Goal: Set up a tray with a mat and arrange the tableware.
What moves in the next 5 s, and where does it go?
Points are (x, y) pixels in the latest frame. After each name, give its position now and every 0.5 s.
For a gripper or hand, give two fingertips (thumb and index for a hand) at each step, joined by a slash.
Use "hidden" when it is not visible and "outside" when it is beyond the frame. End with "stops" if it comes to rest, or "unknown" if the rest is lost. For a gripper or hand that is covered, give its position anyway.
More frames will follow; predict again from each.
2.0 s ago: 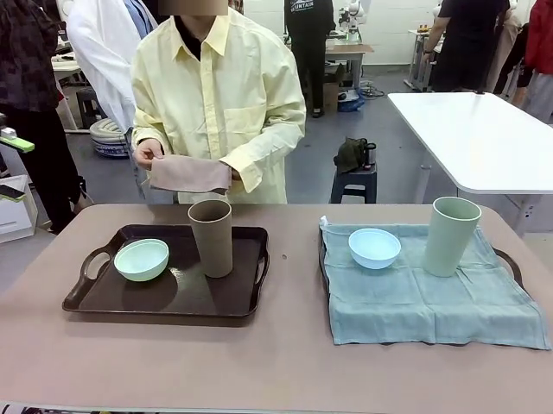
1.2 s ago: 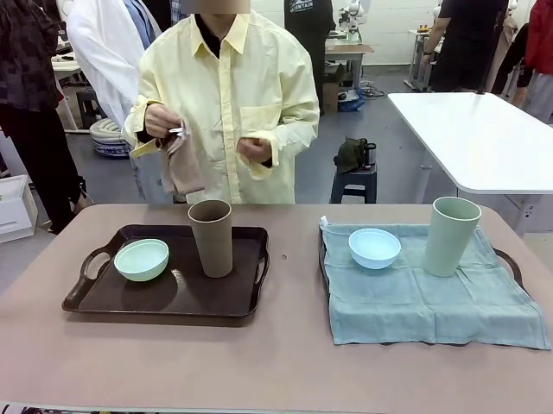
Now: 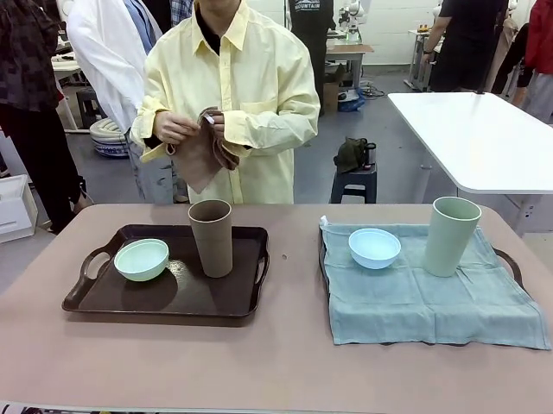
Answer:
pinkish beige cloth mat: (202, 153) (219, 161) (206, 162) (209, 166) (213, 169) (211, 165) (195, 154) (190, 141) (200, 145) (200, 151) (203, 148)
hand on the left: (197, 124)/(197, 130) (206, 116)/(204, 124) (196, 119)/(196, 130) (201, 121)/(202, 132) (205, 123)/(207, 134) (201, 122)/(202, 132) (177, 105)/(174, 114) (165, 67)/(169, 78) (195, 78)/(200, 86) (198, 90)/(200, 98) (201, 95)/(200, 102)
hand on the right: (208, 113)/(207, 122) (213, 122)/(211, 129) (204, 119)/(198, 129) (206, 122)/(202, 130) (209, 125)/(207, 131) (217, 126)/(215, 133) (233, 144)/(229, 150) (238, 173)/(232, 178) (221, 101)/(219, 110) (208, 97)/(206, 105) (209, 97)/(206, 103)
robot's left gripper: outside (43, 149)/(23, 184) (38, 162)/outside (48, 168)/(8, 191) (47, 166)/(6, 189) (70, 192)/(21, 201) (86, 221)/(39, 227) (92, 223)/(47, 228) (108, 227)/(63, 232) (110, 235)/(66, 239) (122, 248)/(81, 251)
robot's right gripper: outside (499, 187)/(486, 164) (365, 198)/(345, 202) (328, 213)/(316, 213) (324, 214)/(314, 219) (276, 231)/(284, 250) (257, 227)/(259, 250) (256, 228)/(258, 251) (245, 231)/(242, 254) (230, 234)/(224, 258) (222, 235)/(217, 259)

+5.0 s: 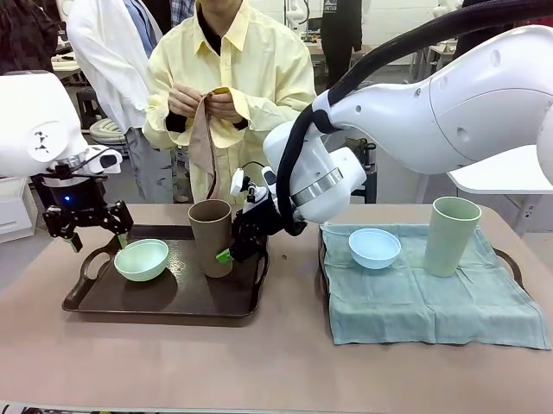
light green bowl: (142, 260) (142, 260) (142, 260) (144, 261) (147, 262) (130, 231) (107, 192) (93, 180) (90, 175) stops
tall brown cup: (213, 238) (213, 238) (213, 238) (211, 238) (210, 239) (202, 215) (192, 185) (183, 169) stops
pinkish beige cloth mat: (203, 148) (209, 151) (210, 153) (214, 162) (219, 171) (217, 174) (213, 176) (208, 151) (200, 145) (187, 128) (176, 169)
hand on the left: (201, 95)/(200, 102) (199, 100)/(199, 107) (202, 103)/(203, 110) (208, 116)/(208, 122) (214, 128)/(213, 135) (195, 132)/(194, 140) (171, 134)/(168, 142) (140, 91)/(145, 103) (123, 79)/(130, 90) (103, 47)/(113, 62) (82, 119)/(86, 132)
hand on the right: (209, 97)/(206, 103) (205, 99)/(205, 106) (206, 102)/(207, 110) (212, 115)/(212, 122) (218, 128)/(216, 135) (225, 139)/(221, 146) (232, 149)/(227, 155) (262, 123)/(257, 131) (272, 103)/(266, 112) (265, 52)/(259, 62) (261, 119)/(257, 129)
robot's left gripper: (122, 248)/(81, 251) (133, 259)/(94, 260) (133, 268)/(115, 268) (132, 267)/(121, 268) (127, 265)/(125, 265) (124, 261)/(122, 261) (85, 201)/(83, 201) (63, 185)/(61, 185) (62, 179)/(60, 179) stops
robot's right gripper: (222, 235)/(217, 259) (218, 234)/(213, 259) (210, 247)/(209, 253) (210, 244)/(209, 257) (210, 243)/(209, 259) (211, 236)/(209, 258) (198, 188)/(195, 214) (189, 171)/(184, 199) stops

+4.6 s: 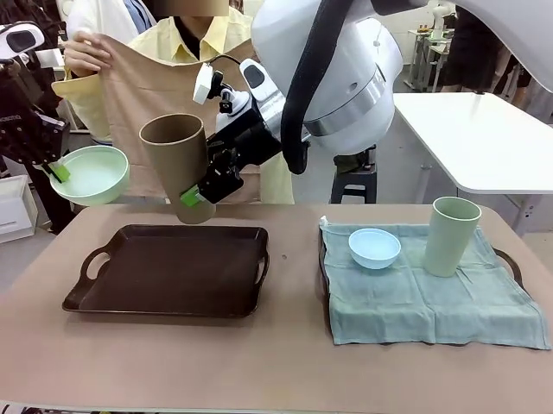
light green bowl: (90, 175) (90, 175) (90, 175) (90, 175) (90, 175) (90, 175) (90, 175) (91, 179) (99, 198) (107, 215) (115, 232)
tall brown cup: (180, 166) (180, 167) (180, 167) (180, 167) (180, 167) (180, 167) (180, 167) (183, 171) (196, 189) (197, 206) (198, 223)
pinkish beige cloth mat: (184, 125) (174, 180) (163, 230) (157, 270) (162, 287) stops
hand on the left: (98, 41)/(110, 56) (77, 138)/(80, 151) (55, 226)/(52, 237) (47, 273)/(44, 283) (71, 264)/(66, 275) (103, 237)/(94, 244) (133, 214)/(121, 218) (151, 205)/(141, 210) outside outside outside
hand on the right: (264, 41)/(257, 52) (261, 139)/(256, 149) (253, 226)/(245, 236) (250, 273)/(242, 287) (261, 271)/(261, 286) (265, 244)/(263, 253) (268, 223)/(265, 227) outside outside outside outside
robot's left gripper: (62, 179)/(60, 179) (62, 179)/(60, 179) (62, 179)/(60, 179) (62, 179)/(60, 179) (62, 179)/(60, 179) (62, 179)/(60, 179) (62, 179)/(60, 179) (62, 179)/(60, 179) (78, 213)/(76, 213) (91, 240)/(89, 241) (97, 245)/(95, 245)
robot's right gripper: (189, 172)/(183, 200) (189, 172)/(183, 200) (189, 172)/(183, 200) (189, 172)/(183, 200) (189, 172)/(183, 200) (189, 172)/(183, 200) (189, 172)/(183, 200) (189, 173)/(184, 201) (204, 199)/(202, 226) (201, 226)/(199, 251) (200, 233)/(198, 258)

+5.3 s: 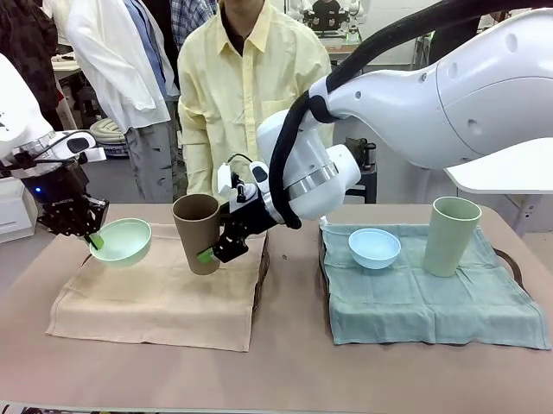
light green bowl: (120, 242) (128, 253) (134, 260) stops
tall brown cup: (199, 233) (198, 241) (198, 247) stops
robot's left gripper: (97, 247)/(96, 247) (106, 265)/(105, 266) (113, 263)/(112, 263) (127, 259)/(99, 263) (121, 253)/(90, 258) (111, 236)/(72, 242) (110, 226)/(71, 224) (100, 196)/(56, 189) (98, 190)/(52, 184) stops
robot's right gripper: (201, 234)/(199, 258) (202, 248)/(202, 271) (200, 248)/(200, 271) (201, 246)/(201, 272) (214, 244)/(211, 268) (259, 248)/(250, 267) (317, 243)/(291, 253) (306, 196)/(260, 202) (296, 182)/(248, 188) stops

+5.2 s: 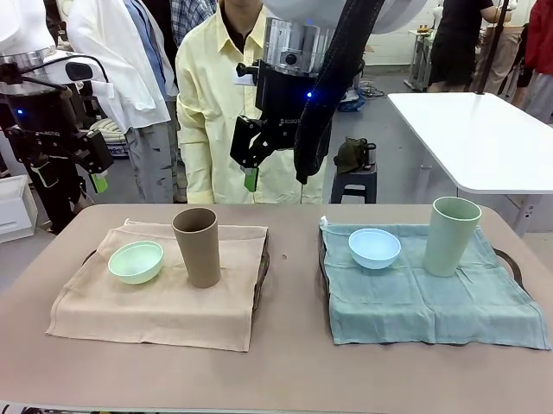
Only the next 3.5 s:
robot's left gripper: (98, 191)/(52, 185) (93, 196)/(54, 202) (95, 164)/(66, 181) (70, 136)/(46, 166) (23, 117)/(10, 161) outside outside outside
robot's right gripper: (302, 181)/(253, 187) (384, 170)/(338, 163) (472, 180)/(424, 164) (540, 178)/(526, 134) outside outside outside outside

